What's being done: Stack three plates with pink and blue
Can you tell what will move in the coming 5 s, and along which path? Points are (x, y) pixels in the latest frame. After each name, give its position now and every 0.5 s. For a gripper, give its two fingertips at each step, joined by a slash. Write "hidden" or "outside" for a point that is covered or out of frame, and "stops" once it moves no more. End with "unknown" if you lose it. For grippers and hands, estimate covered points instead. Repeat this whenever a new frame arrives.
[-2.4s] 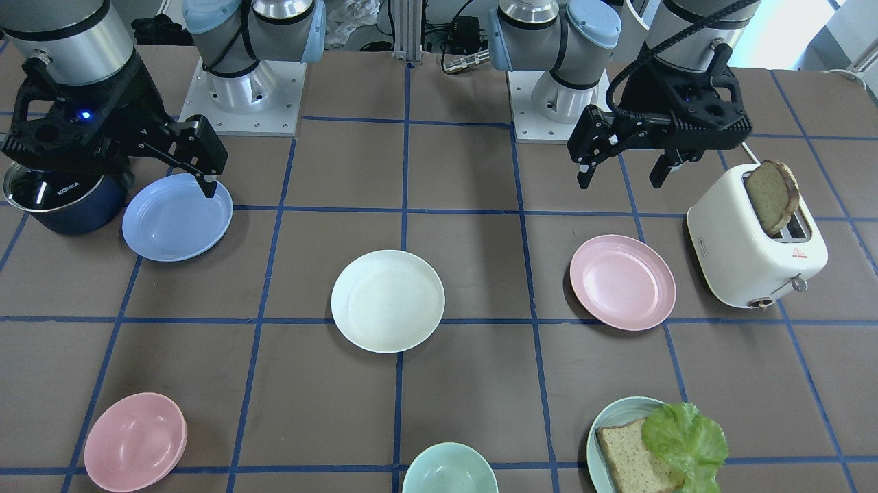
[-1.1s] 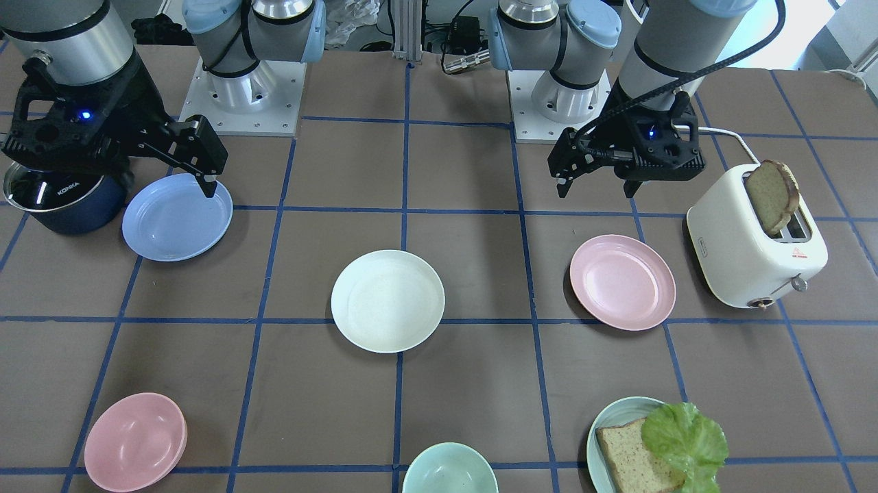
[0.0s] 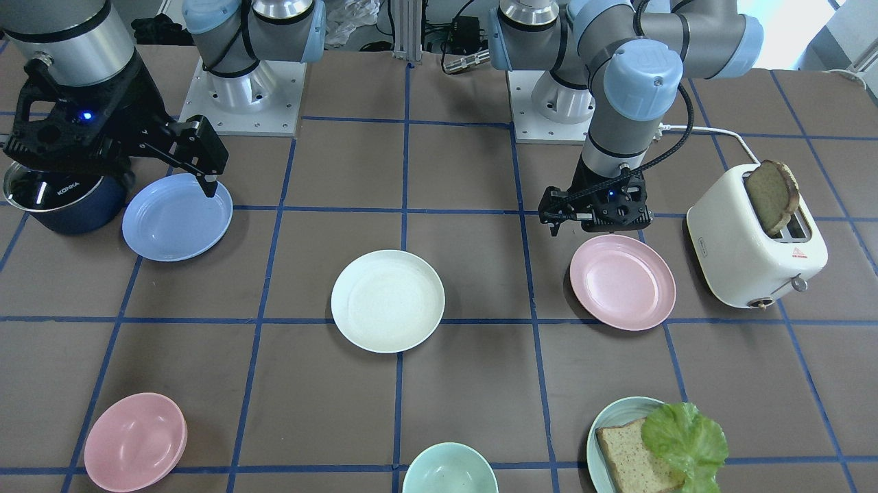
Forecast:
pink plate: (623, 282) (623, 282) (623, 282) (623, 282) (623, 282) (623, 282) (623, 283) (628, 290) (575, 298) (517, 294) (458, 282)
robot's left gripper: (607, 228)/(555, 231) (601, 245)/(552, 248) (594, 256)/(552, 259) (598, 271)/(557, 273) (590, 274)/(554, 276) (584, 275)/(559, 276) (575, 278)/(570, 279) (577, 284)/(575, 284) (530, 289)/(528, 289) (462, 272)/(461, 271) (408, 248)/(406, 248)

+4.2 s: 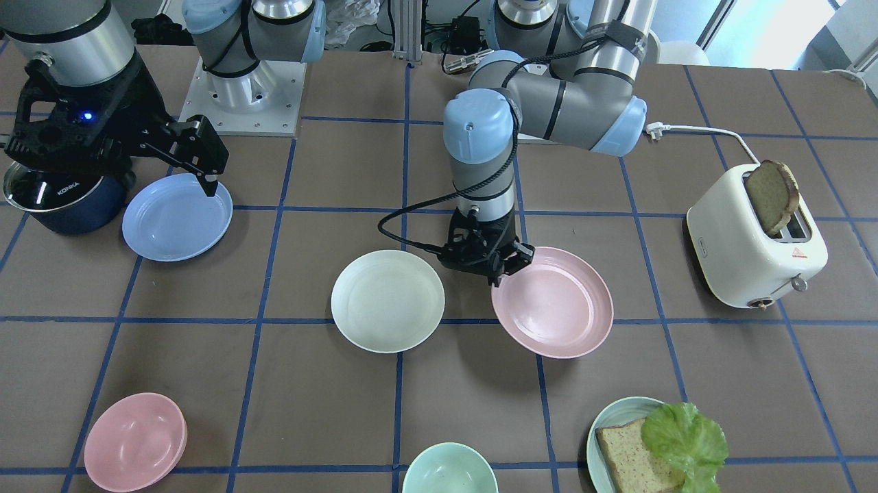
pink plate: (551, 301) (492, 289) (432, 277) (404, 281) (387, 289) (389, 293) (392, 297) stops
robot's left gripper: (500, 284)/(499, 284) (439, 261)/(437, 260) (383, 244)/(382, 243) (357, 246)/(355, 245) (350, 255)/(349, 254) (358, 264)/(357, 263) (357, 264)/(356, 263) (358, 265)/(356, 264) (362, 266)/(341, 249) (368, 253)/(334, 229) (427, 247)/(379, 225)
robot's right gripper: (211, 189)/(135, 184) (210, 188)/(135, 184) (209, 189)/(133, 184) (207, 191)/(130, 186) (207, 191)/(131, 187) (205, 190)/(128, 185) (203, 190)/(126, 185) (200, 190)/(124, 185) (191, 192)/(114, 188) (126, 194)/(48, 195) (109, 195)/(42, 204)

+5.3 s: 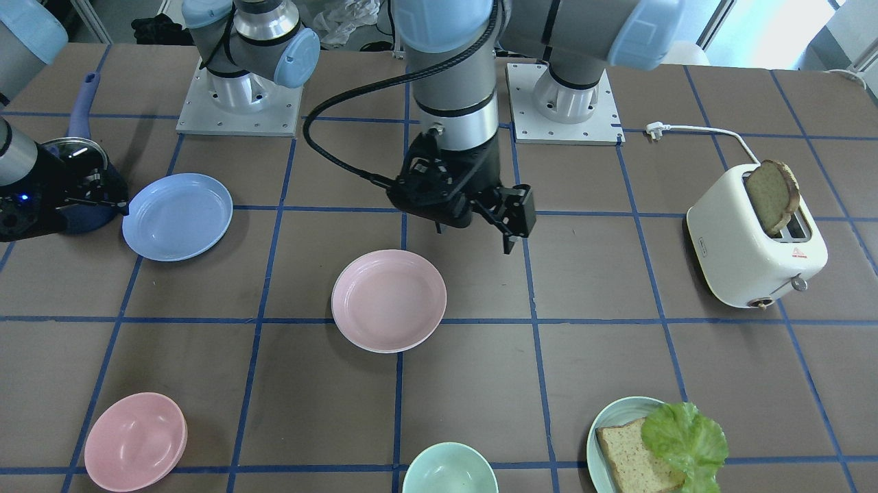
blue plate: (177, 216) (177, 216) (177, 216) (180, 218) (206, 227) (265, 247) (315, 264) (348, 277) (382, 290) (387, 293) (388, 294)
robot's left gripper: (501, 249)/(441, 230) (588, 227)/(518, 213) (629, 204)/(560, 189) (621, 190)/(556, 173) (643, 179)/(575, 165) (642, 172)/(575, 160) (644, 164)/(577, 162) stops
robot's right gripper: (123, 210)/(66, 221) (143, 225)/(94, 234) (150, 225)/(111, 235) (138, 229)/(134, 230) (142, 237)/(139, 238) (182, 249)/(180, 250) (292, 269)/(289, 270) (340, 280)/(338, 280) (338, 288)/(325, 290) (317, 271)/(259, 277) (227, 189)/(153, 191)

